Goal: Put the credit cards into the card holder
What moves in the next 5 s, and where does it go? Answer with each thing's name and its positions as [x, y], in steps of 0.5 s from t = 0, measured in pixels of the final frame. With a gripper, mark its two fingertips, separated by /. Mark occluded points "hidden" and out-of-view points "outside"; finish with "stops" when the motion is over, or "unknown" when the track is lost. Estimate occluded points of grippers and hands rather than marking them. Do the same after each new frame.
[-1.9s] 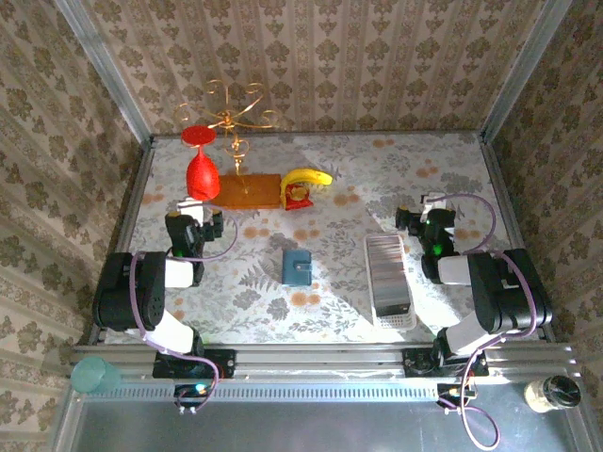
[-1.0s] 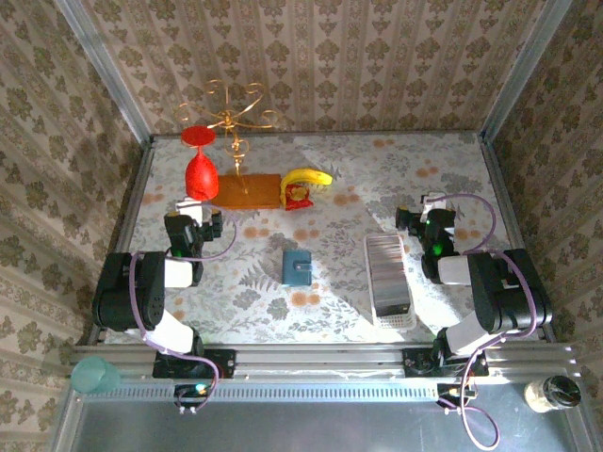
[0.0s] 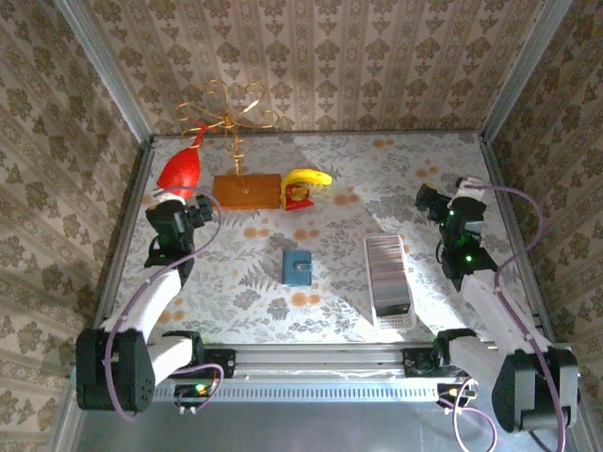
blue card holder: [297, 267] [297, 267] [297, 267] [297, 267] [297, 267] [297, 267] [298, 267] [301, 266] [295, 251] [299, 245] [298, 241]
red wine glass: [183, 167] [190, 167] [197, 167] [204, 167] stops
robot's left gripper: [162, 204]/[197, 194] [165, 242]/[194, 223] [213, 253]/[239, 243] [260, 269]/[281, 264] [271, 276]/[289, 271] [275, 278]/[291, 272] [283, 280]/[296, 276] [292, 273]/[295, 272] [287, 258]/[287, 258] [290, 253]/[290, 253] [289, 249]/[289, 249]
robot's right gripper: [430, 186]/[465, 198] [423, 197]/[452, 212] [366, 224]/[392, 229] [322, 263]/[328, 263] [310, 257]/[311, 257] [308, 261]/[309, 261] [311, 261]/[311, 261] [314, 262]/[315, 262] [308, 241]/[320, 243] [297, 243]/[312, 246] [297, 247]/[312, 251]

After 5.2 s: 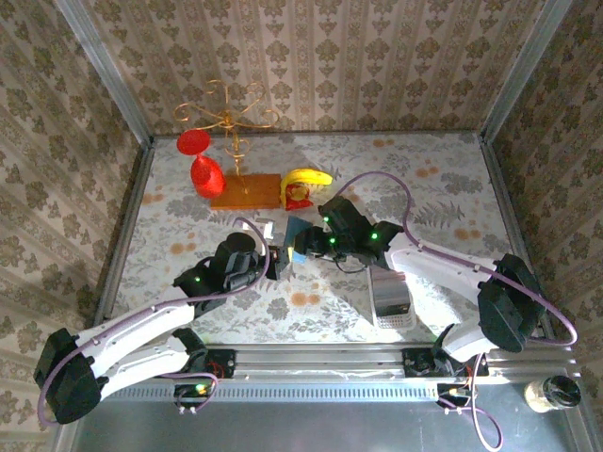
blue card holder: [298, 240] [297, 239] [292, 247] [292, 248] [297, 256] [302, 271] [305, 271] [304, 271] [304, 270] [302, 276] [301, 281]
robot's left gripper: [289, 249]/[289, 249] [287, 249]/[287, 249] [284, 256]/[284, 256] [284, 256]/[284, 256] [286, 260]/[287, 259] [285, 281]/[300, 278] [271, 275]/[294, 268] [278, 270]/[297, 265] [292, 267]/[296, 266] [285, 275]/[285, 275] [280, 282]/[281, 282]
robot's right gripper: [298, 246]/[313, 250] [319, 245]/[328, 246] [307, 241]/[322, 245] [311, 250]/[323, 254] [315, 252]/[315, 252] [318, 262]/[318, 262] [320, 266]/[320, 266] [320, 266]/[320, 266] [329, 269]/[329, 269] [333, 269]/[342, 270] [339, 263]/[352, 263]

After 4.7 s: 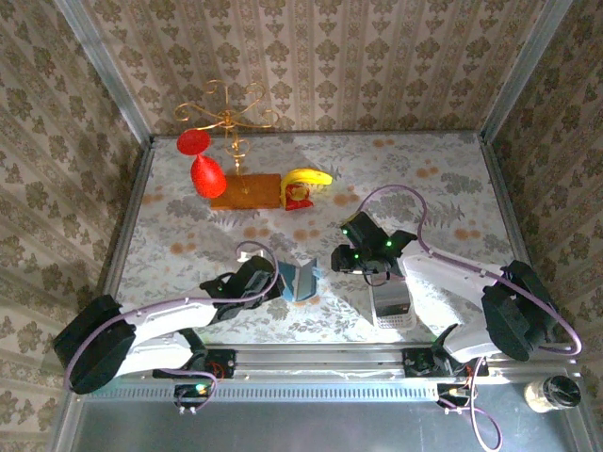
robot's left gripper: [280, 280]/[281, 280] [281, 278]/[282, 277] [287, 276]/[287, 276] [286, 280]/[286, 279] [284, 281]/[284, 281] [278, 289]/[280, 288] [268, 292]/[274, 290] [269, 294]/[275, 292] stops
robot's right gripper: [337, 264]/[348, 265] [328, 263]/[340, 263] [313, 266]/[324, 266] [304, 275]/[316, 275] [315, 282]/[328, 281] [321, 281]/[331, 280] [321, 281]/[331, 280] [314, 272]/[326, 270] [308, 276]/[320, 274] [308, 282]/[320, 279] [302, 283]/[315, 282]

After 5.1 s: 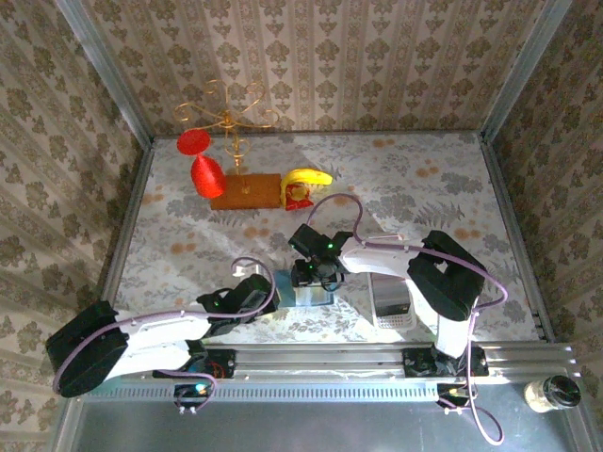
robot's left gripper: [274, 294]/[276, 294] [281, 290]/[282, 290] [276, 293]/[279, 293] [268, 293]/[272, 292] [264, 297]/[270, 296] [261, 296]/[269, 294] [260, 282]/[276, 278] [273, 282]/[288, 278] [280, 279]/[289, 276] [286, 275]/[290, 274] [289, 274]/[291, 273]
robot's right gripper: [299, 283]/[312, 283] [290, 283]/[302, 284] [286, 278]/[298, 281] [280, 273]/[292, 276] [268, 268]/[280, 272] [253, 244]/[266, 246] [342, 227]/[360, 206] [391, 301]/[386, 265] [398, 313]/[386, 278] [395, 312]/[381, 278] [393, 310]/[379, 278]

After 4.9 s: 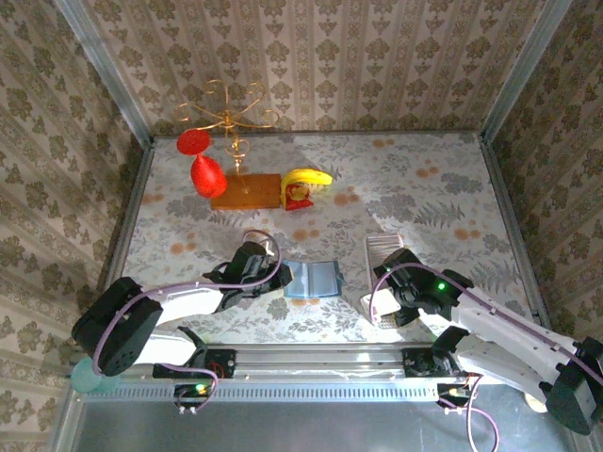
black credit card: hidden hidden hidden hidden hidden hidden hidden [361, 266] [348, 260] [337, 262] [327, 266]
robot's left gripper: [289, 274]/[291, 273] [288, 274]/[291, 273] [287, 276]/[289, 275] [287, 276]/[289, 275] [287, 276]/[289, 275] [285, 278]/[289, 277] [276, 278]/[288, 276] [275, 275]/[280, 275] [291, 278]/[291, 278] [287, 283]/[287, 283] [286, 287]/[286, 287]
robot's right gripper: [393, 310]/[379, 277] [393, 308]/[382, 285] [392, 306]/[386, 294] [392, 304]/[389, 298] [393, 303]/[391, 300] [394, 302]/[394, 300] [393, 303]/[393, 303] [377, 276]/[377, 276] [350, 254]/[350, 254] [345, 264]/[345, 264] [328, 265]/[328, 265]

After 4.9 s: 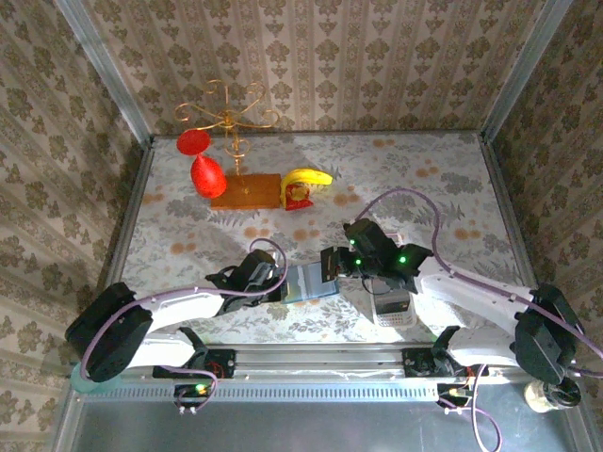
black credit card: [329, 265] [321, 270] [314, 276] [310, 278] [308, 278] [307, 280] [303, 284] stops
robot's left gripper: [286, 286]/[286, 286] [286, 287]/[286, 287] [286, 287]/[286, 287] [286, 287]/[286, 287] [287, 287]/[287, 287] [284, 287]/[289, 287] [274, 288]/[285, 287] [268, 292]/[275, 291] stops
robot's right gripper: [332, 264]/[332, 264] [316, 271]/[316, 271] [315, 276]/[315, 276] [313, 278]/[313, 278] [311, 277]/[311, 277] [311, 280]/[311, 280] [310, 285]/[310, 285] [308, 286]/[308, 286] [306, 286]/[306, 286] [303, 283]/[303, 283] [302, 282]/[302, 282]

